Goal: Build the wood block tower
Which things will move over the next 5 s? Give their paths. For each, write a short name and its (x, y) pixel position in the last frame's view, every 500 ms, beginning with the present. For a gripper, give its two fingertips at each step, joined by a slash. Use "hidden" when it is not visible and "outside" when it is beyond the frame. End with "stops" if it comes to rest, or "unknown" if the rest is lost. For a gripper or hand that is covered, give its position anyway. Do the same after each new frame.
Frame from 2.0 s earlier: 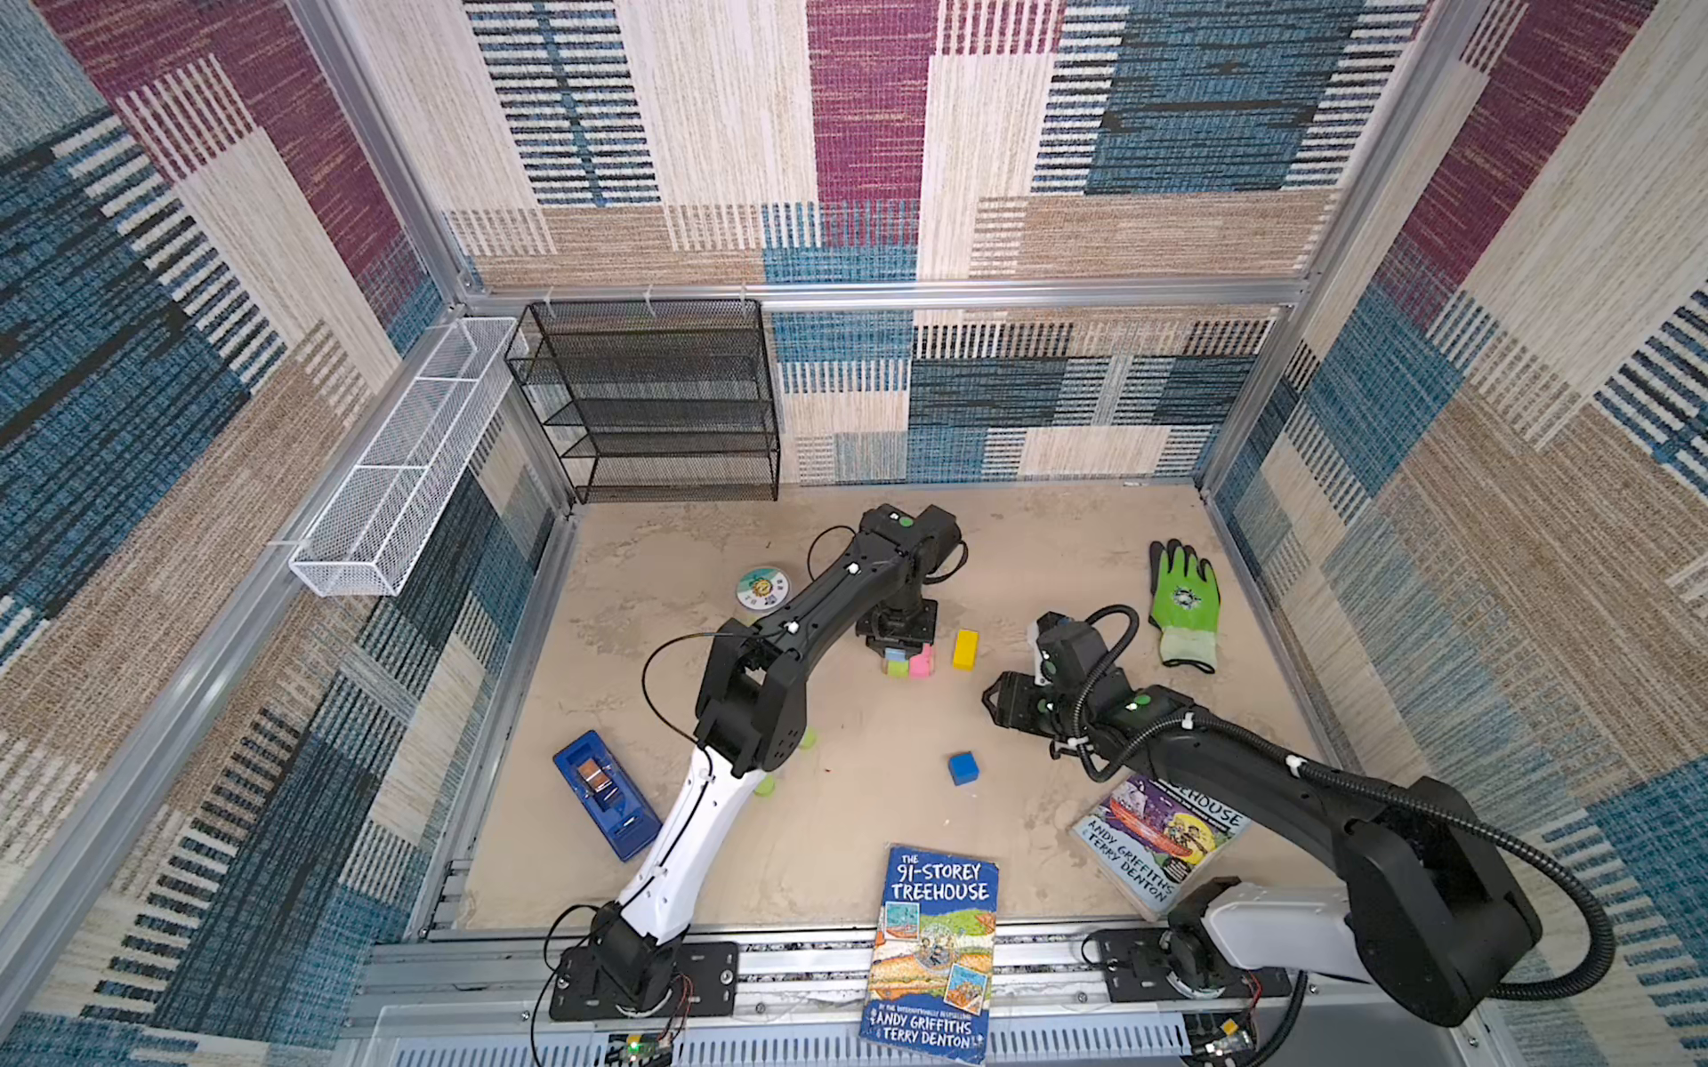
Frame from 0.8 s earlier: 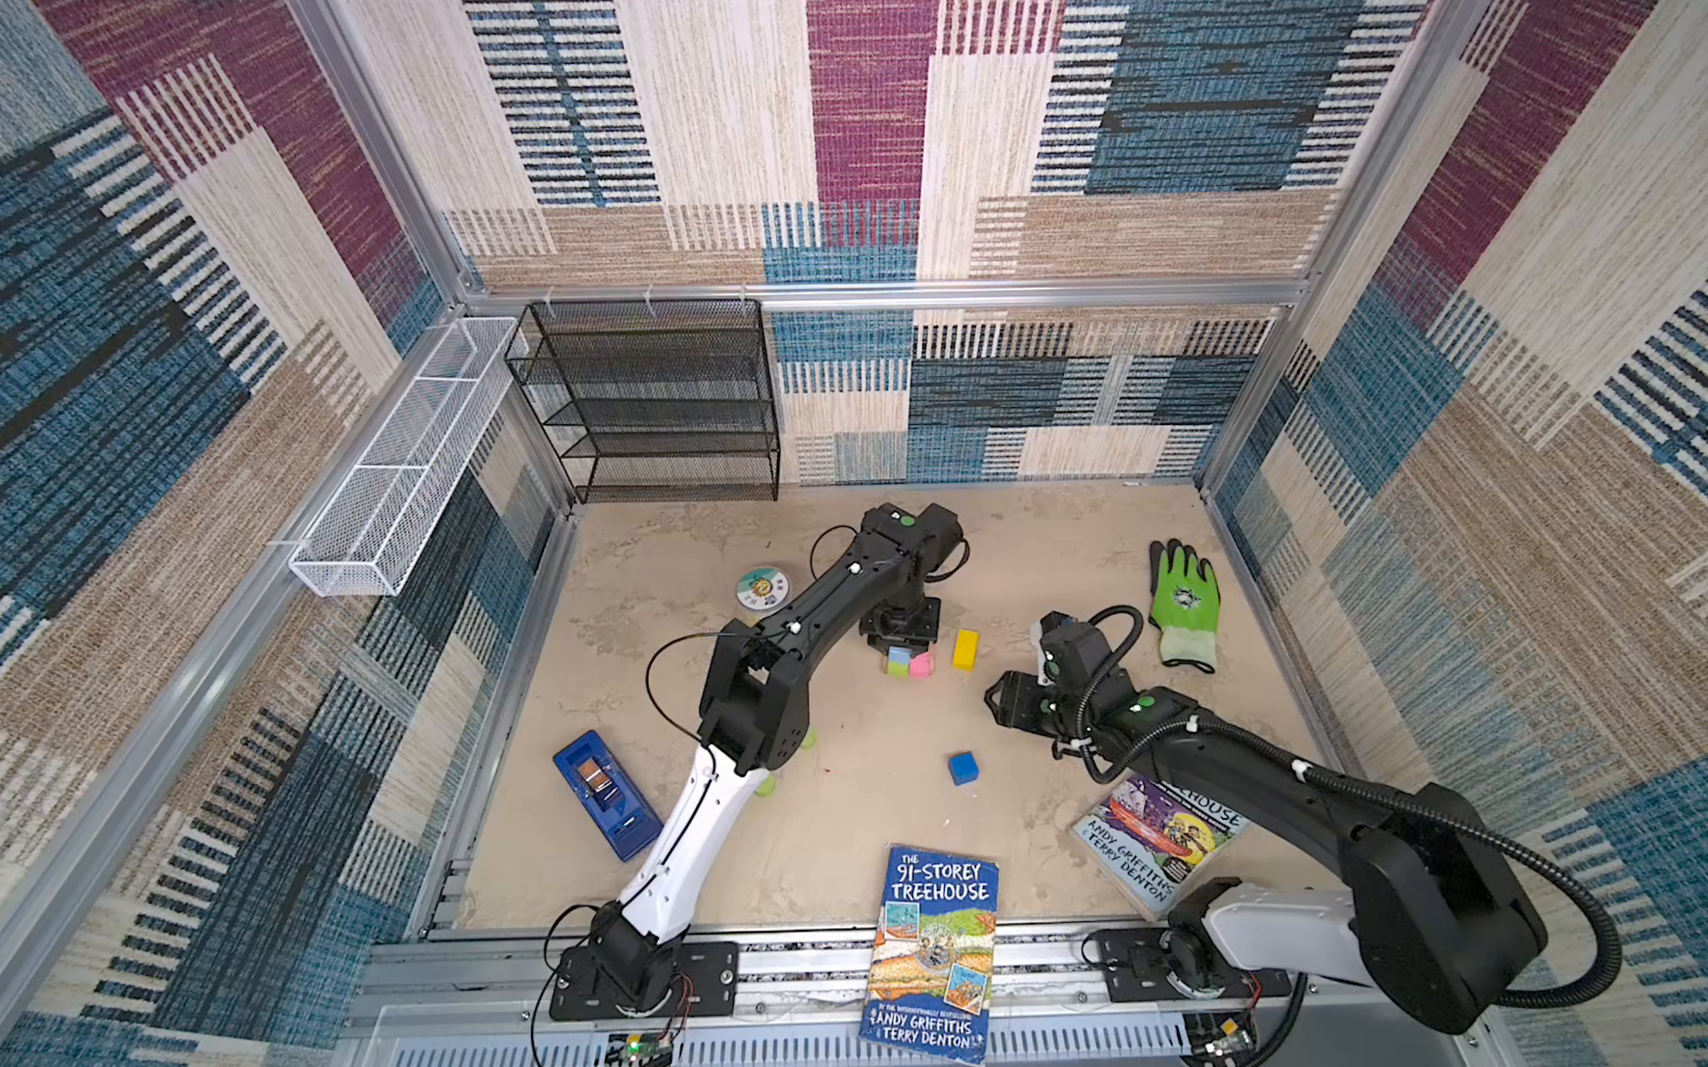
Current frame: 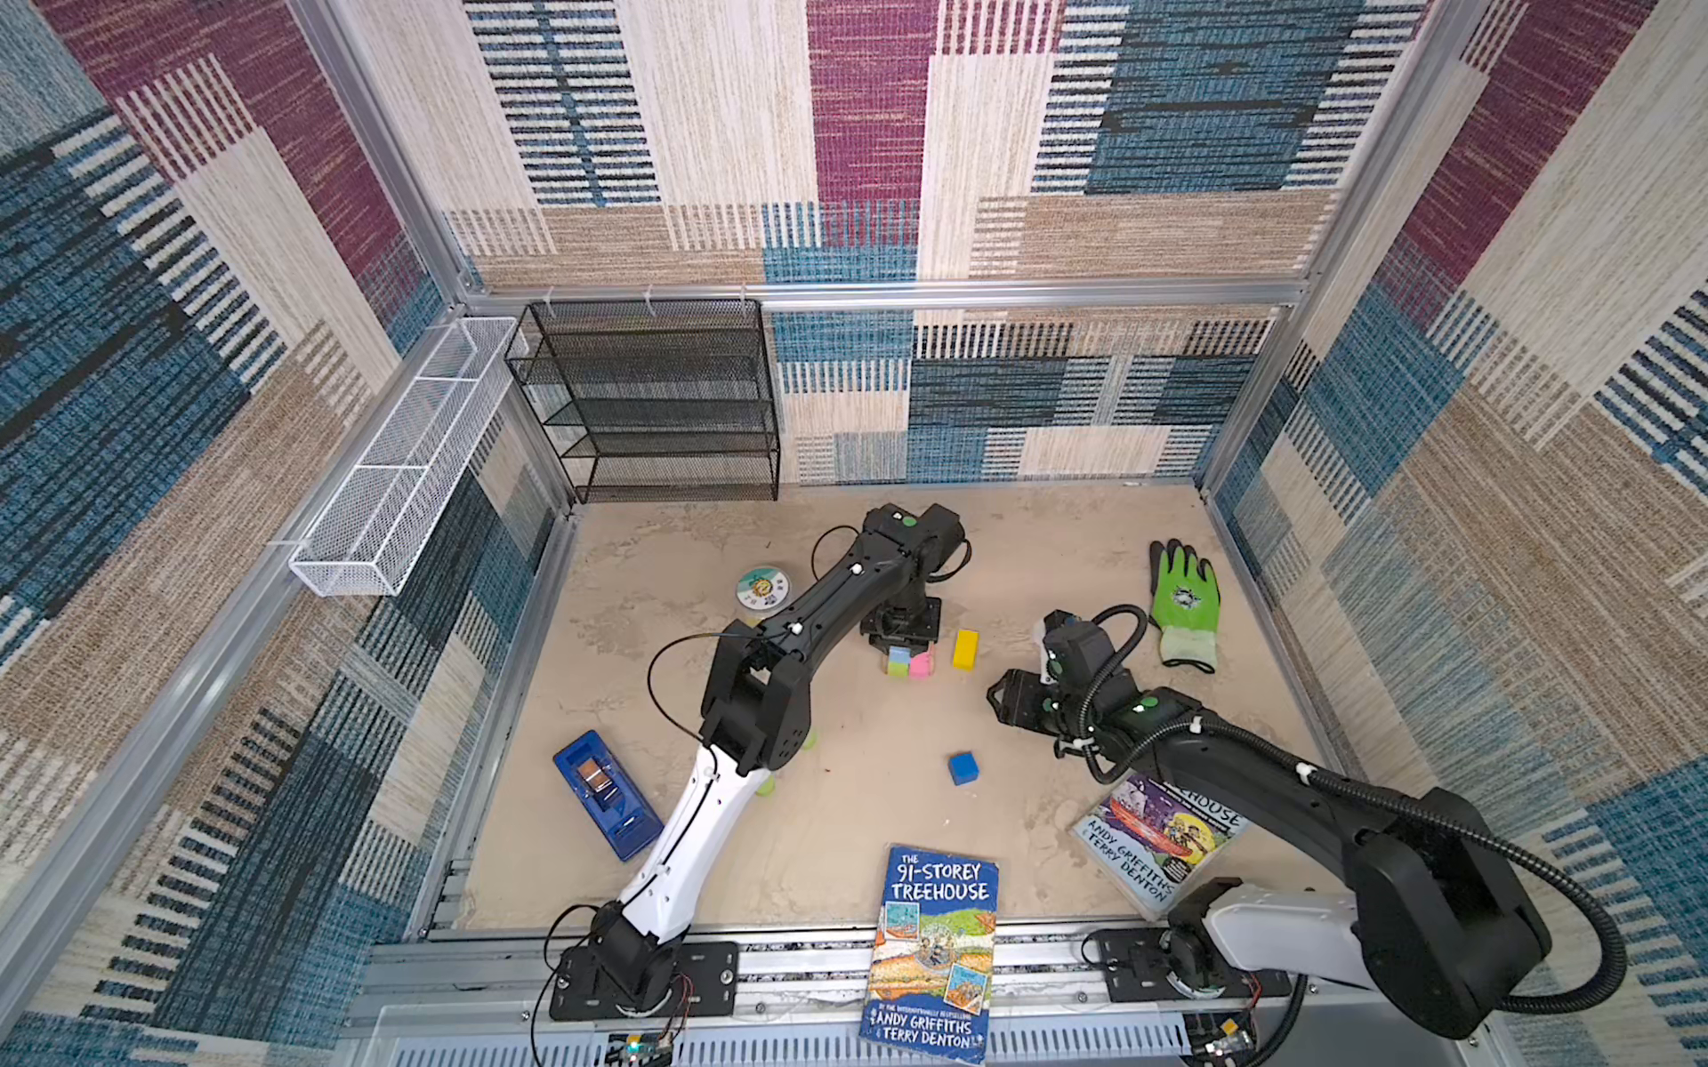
robot's left gripper: (889, 651)/(913, 653) (887, 648)/(912, 651) (891, 649)/(916, 651) (888, 648)/(919, 651) (872, 629)/(938, 634) (866, 577)/(938, 585) (824, 590)/(893, 602) (797, 603)/(863, 612) (790, 610)/(855, 618) stops
robot's right gripper: (988, 694)/(1023, 703) (989, 694)/(1023, 703) (989, 694)/(1023, 703) (989, 694)/(1023, 703) (979, 693)/(1022, 703) (961, 688)/(1015, 697) (944, 732)/(997, 735) (938, 761)/(986, 759) (945, 769)/(979, 765) (951, 773)/(969, 771) (936, 753)/(957, 751)

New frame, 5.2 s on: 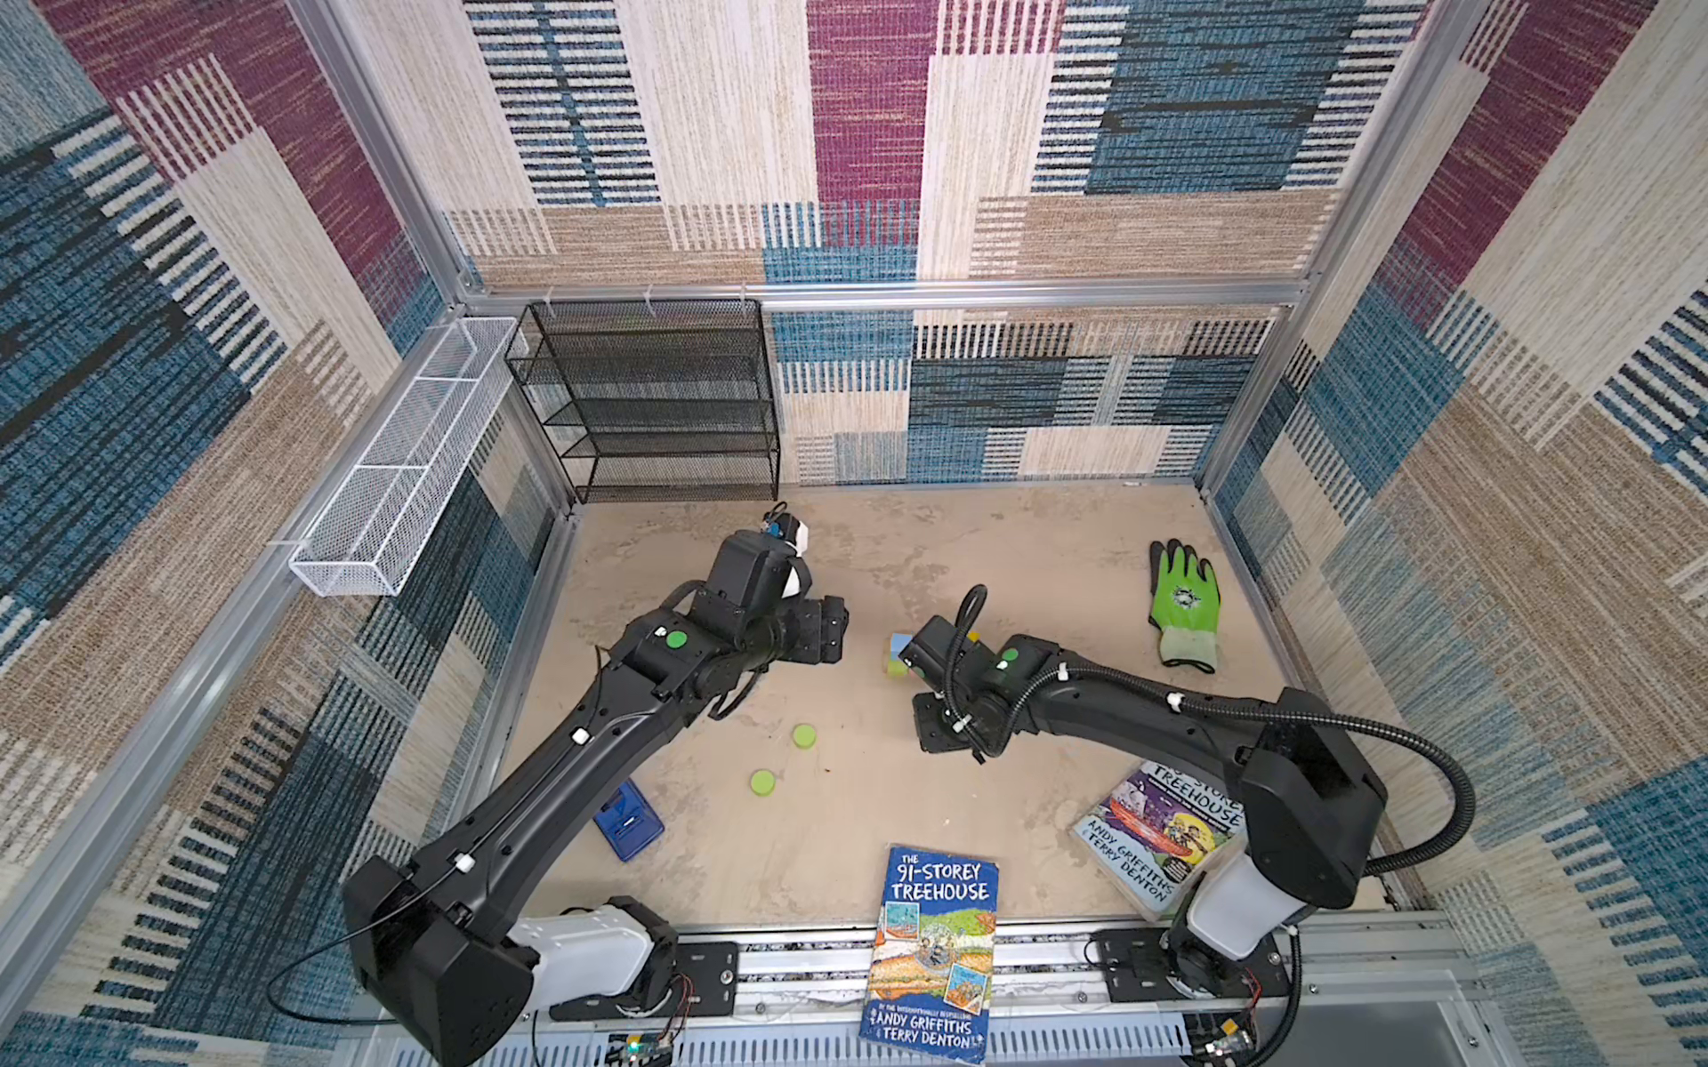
robot's right gripper: (927, 734)/(948, 731) (933, 662)/(954, 661) (921, 635)/(940, 635) (919, 642)/(938, 642) (921, 645)/(940, 645) (919, 646)/(938, 646) (918, 647)/(937, 648) (915, 648)/(938, 648) stops

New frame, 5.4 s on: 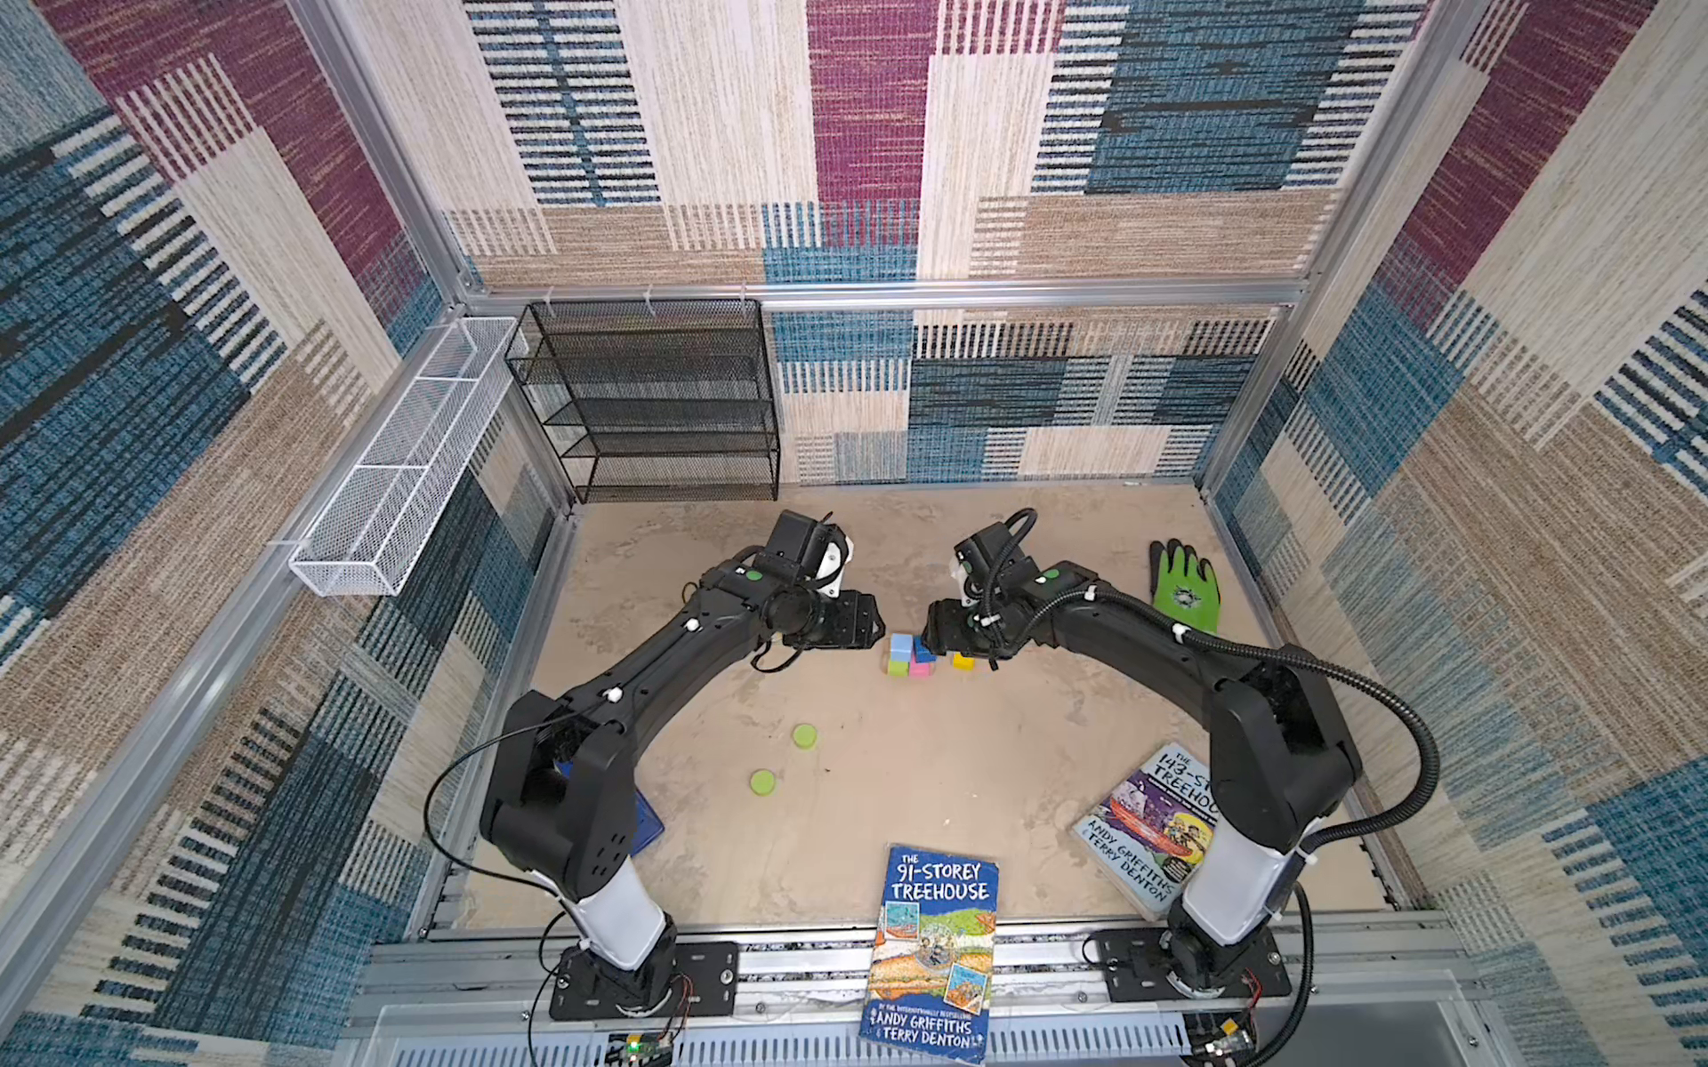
robot's left gripper: (841, 633)/(883, 631) (859, 641)/(896, 638) (872, 647)/(902, 645) (878, 649)/(903, 646) stops

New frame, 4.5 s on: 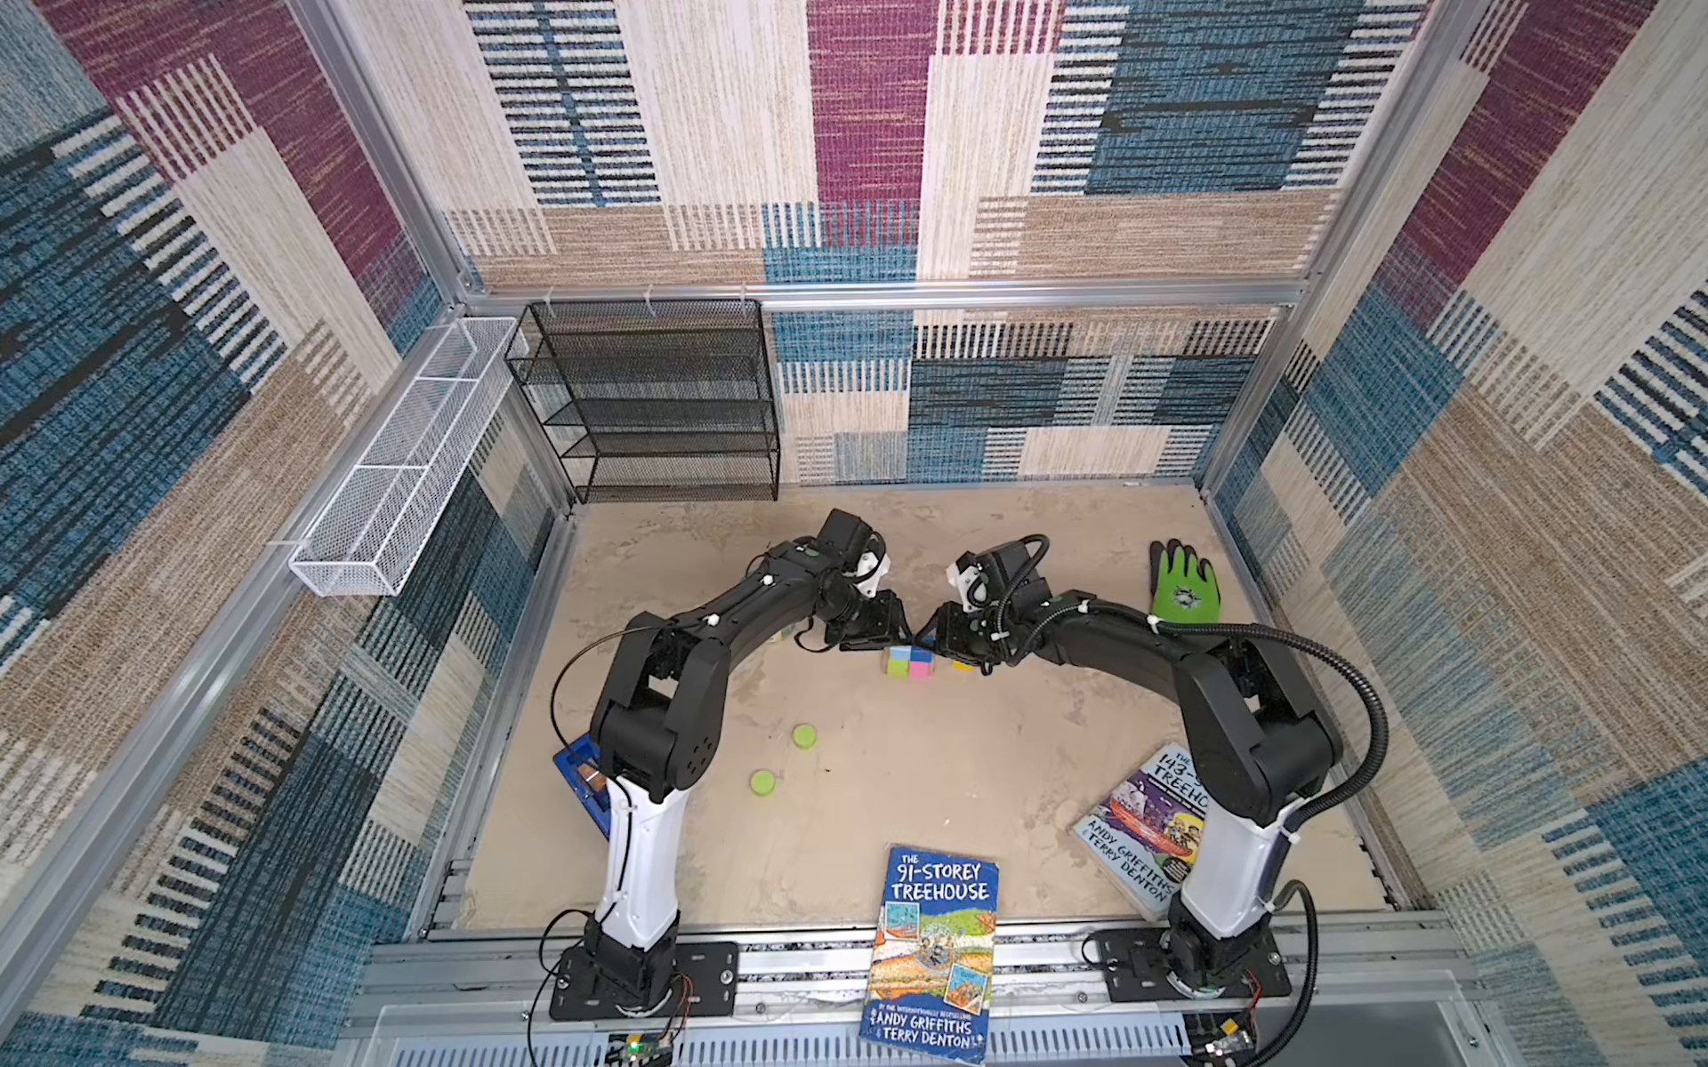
robot's left gripper: (885, 646)/(912, 642) (887, 646)/(910, 643) (886, 645)/(910, 641) (879, 647)/(916, 642) (868, 628)/(911, 623) (822, 593)/(871, 592) (791, 609)/(840, 608) (788, 612)/(834, 609) (799, 614)/(842, 609) stops
robot's right gripper: (914, 641)/(932, 647) (915, 642)/(931, 647) (914, 640)/(934, 647) (915, 636)/(945, 646) (932, 612)/(977, 621) (963, 614)/(1023, 617) (967, 599)/(1027, 600) (950, 615)/(1002, 614) (952, 631)/(1004, 627) (962, 633)/(1013, 628) (978, 649)/(1028, 644)

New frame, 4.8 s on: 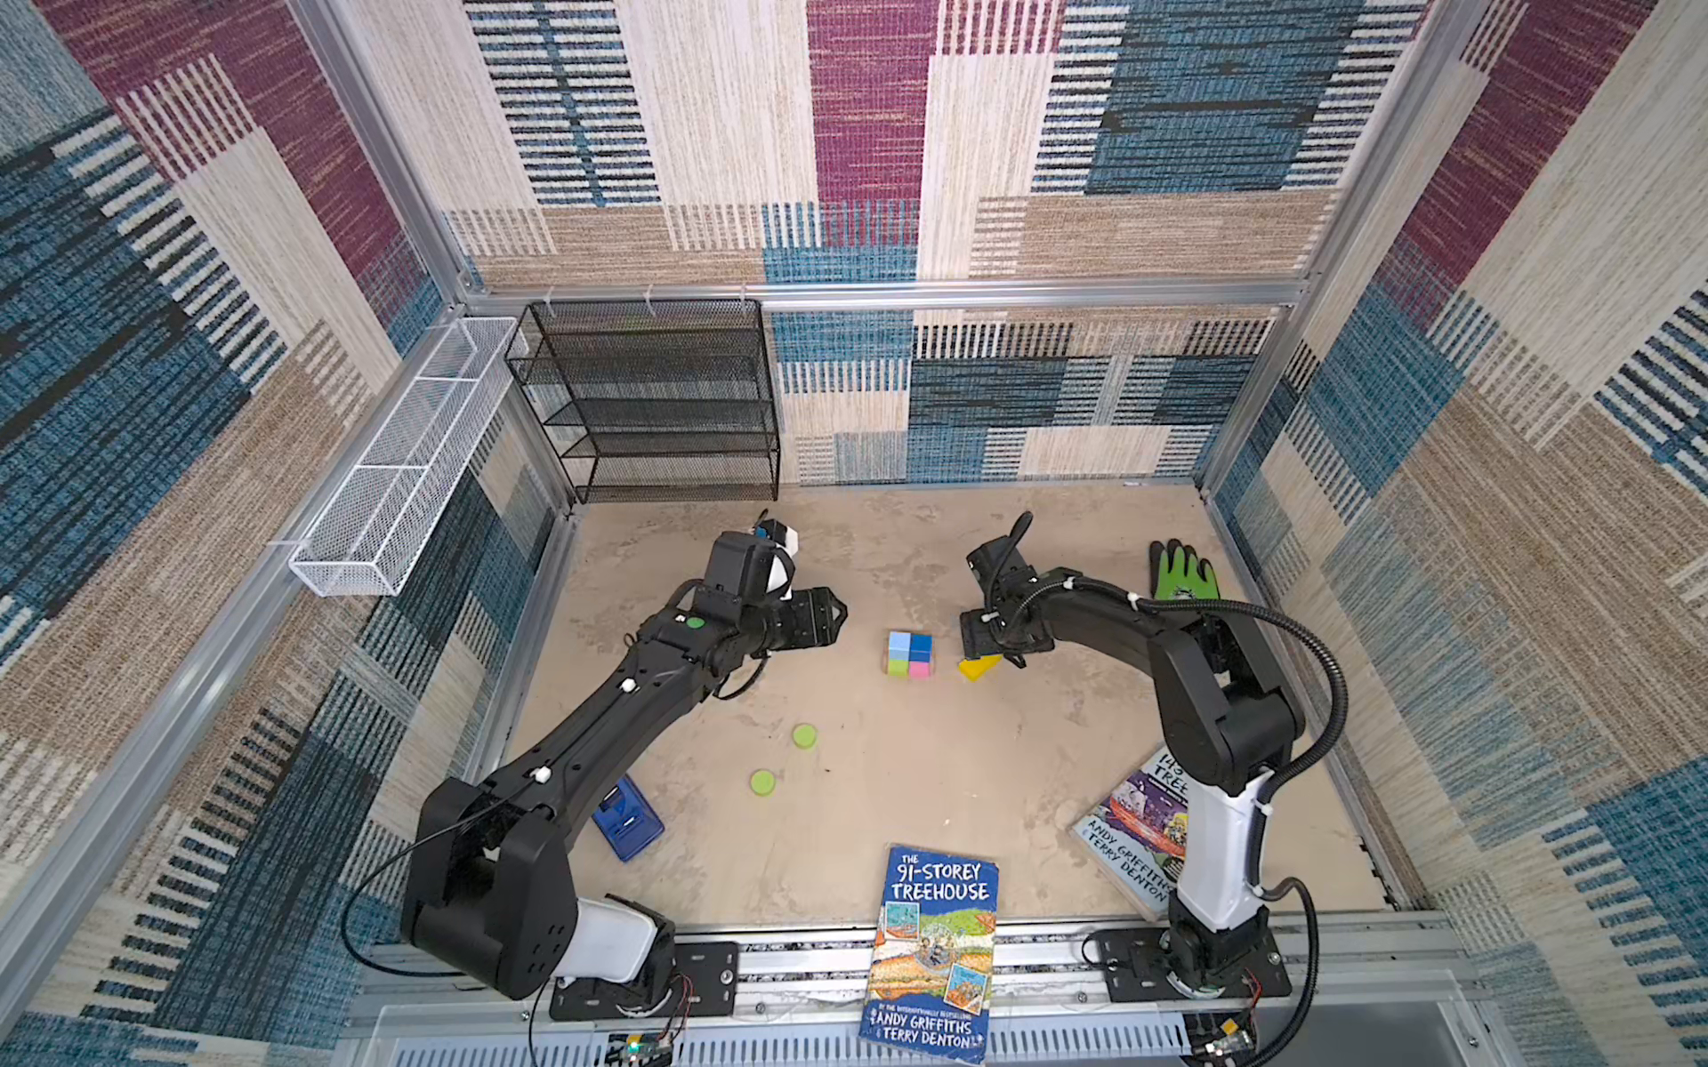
robot's right gripper: (972, 643)/(1023, 637) (984, 657)/(1032, 653) (979, 639)/(1029, 636) (967, 663)/(1022, 655) (963, 673)/(1019, 663) (960, 676)/(1014, 667) stops

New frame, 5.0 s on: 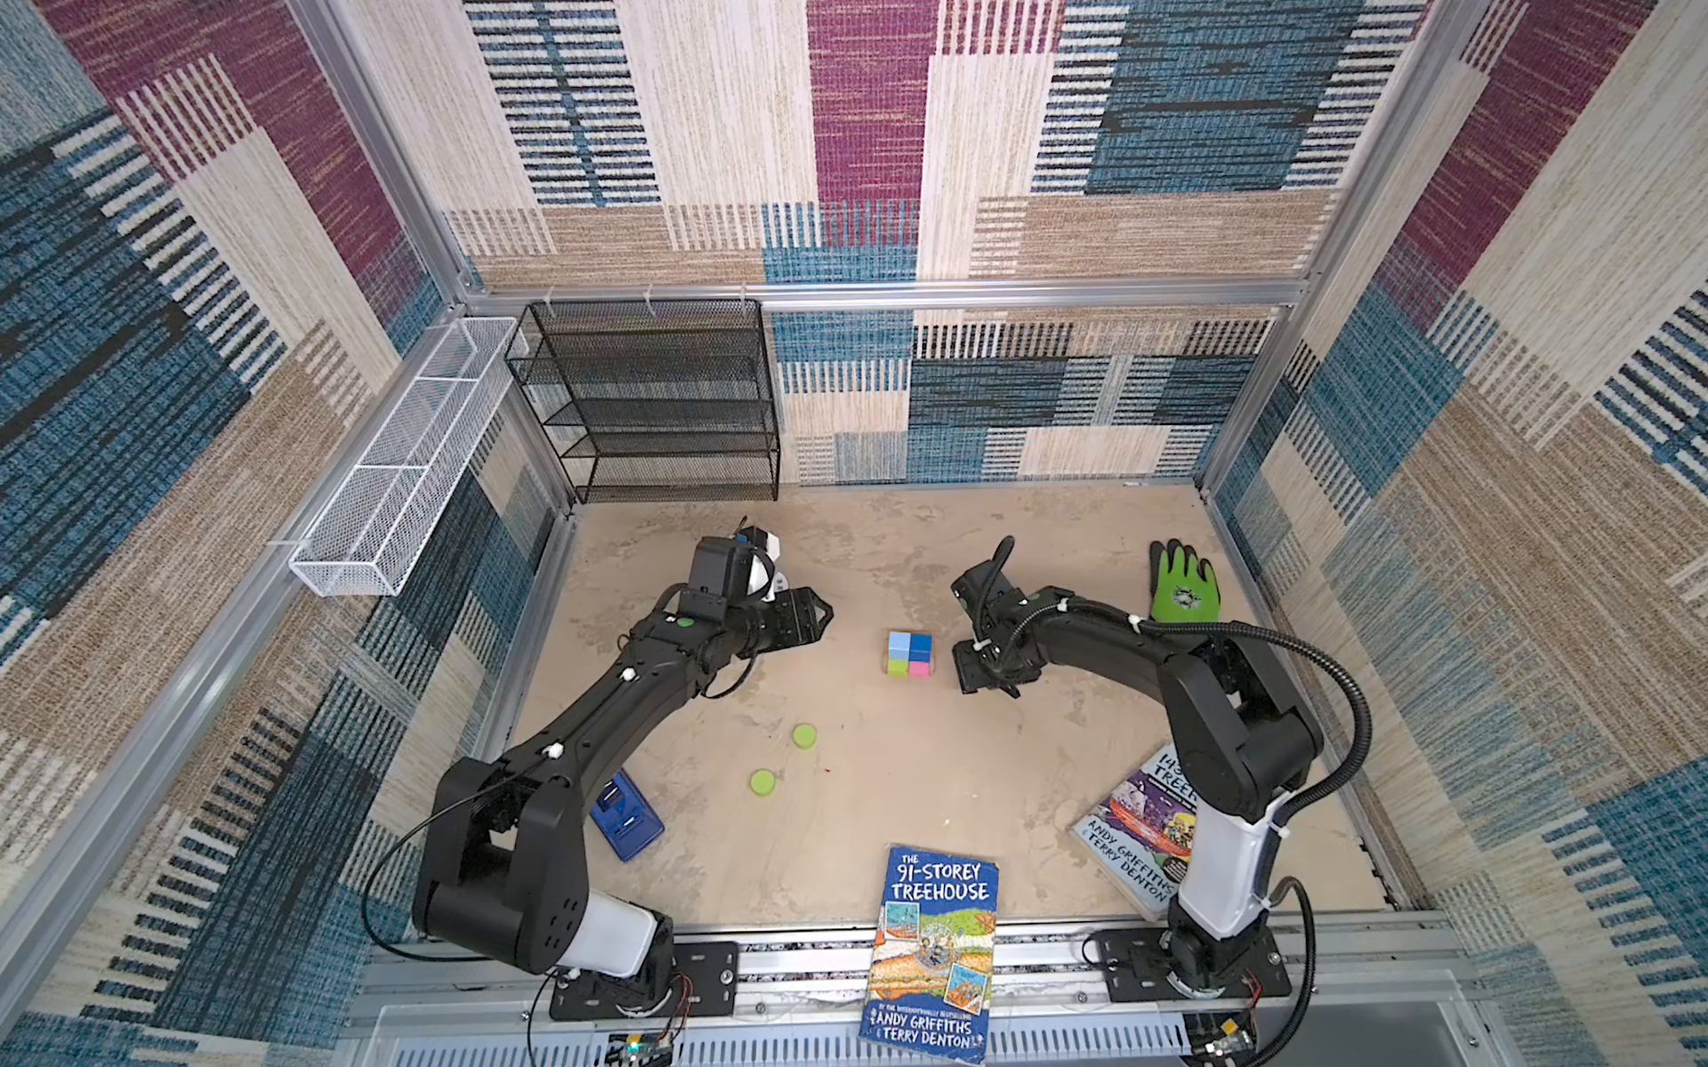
robot's left gripper: (793, 621)/(831, 612) (790, 621)/(828, 612) (777, 620)/(816, 610) (763, 620)/(802, 609) (749, 623)/(789, 612) (738, 626)/(777, 615) stops
robot's right gripper: (964, 679)/(1002, 672) (963, 666)/(1001, 660) (962, 641)/(1003, 637) (957, 618)/(1000, 616) (914, 627)/(956, 624) (901, 633)/(943, 632) stops

